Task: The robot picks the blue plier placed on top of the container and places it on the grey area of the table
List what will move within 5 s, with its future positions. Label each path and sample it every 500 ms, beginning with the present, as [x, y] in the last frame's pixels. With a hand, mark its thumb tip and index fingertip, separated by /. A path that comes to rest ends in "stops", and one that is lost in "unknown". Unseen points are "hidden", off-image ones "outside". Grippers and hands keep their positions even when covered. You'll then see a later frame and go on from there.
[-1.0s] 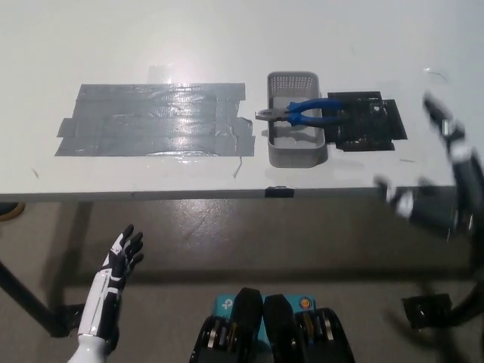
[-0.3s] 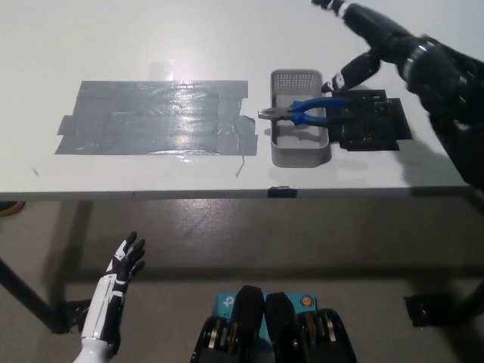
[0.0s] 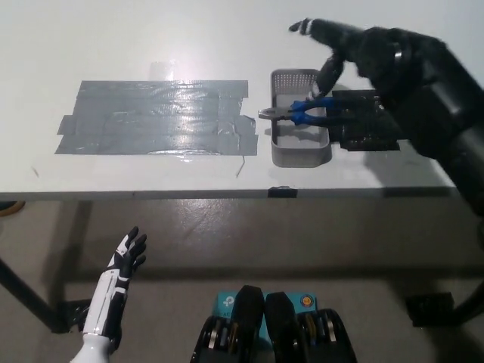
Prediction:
blue-handled pliers: [307, 113] [307, 113] [307, 113] [307, 113] [306, 114] [314, 104] [297, 37] [233, 70] [204, 125] [216, 157] [216, 157]
left robot hand: [127, 256]/[136, 227] [129, 251]/[138, 223] [130, 248]/[138, 219] [131, 245]/[139, 216] [132, 242]/[139, 212] [133, 237]/[139, 206] [134, 238]/[141, 207] [137, 239]/[144, 208] [151, 247]/[157, 213] [159, 250]/[162, 214] [163, 249]/[166, 213]
right robot hand: [309, 99]/[290, 29] [304, 136]/[287, 74] [306, 144]/[289, 83] [308, 144]/[292, 94] [299, 141]/[295, 98] [306, 126]/[296, 78] [287, 59]/[279, 21] [224, 91]/[214, 58] [194, 143]/[180, 110] [200, 160]/[182, 93] [188, 103]/[186, 26]

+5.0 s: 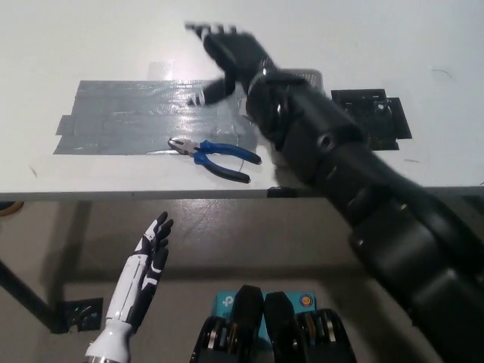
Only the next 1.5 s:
left robot hand: [163, 249]/[166, 213] [164, 219]/[165, 188] [170, 197]/[171, 167] [162, 196]/[165, 168]
right robot hand: [188, 103]/[186, 26] outside [349, 57]/[431, 0] [364, 163]/[437, 69]

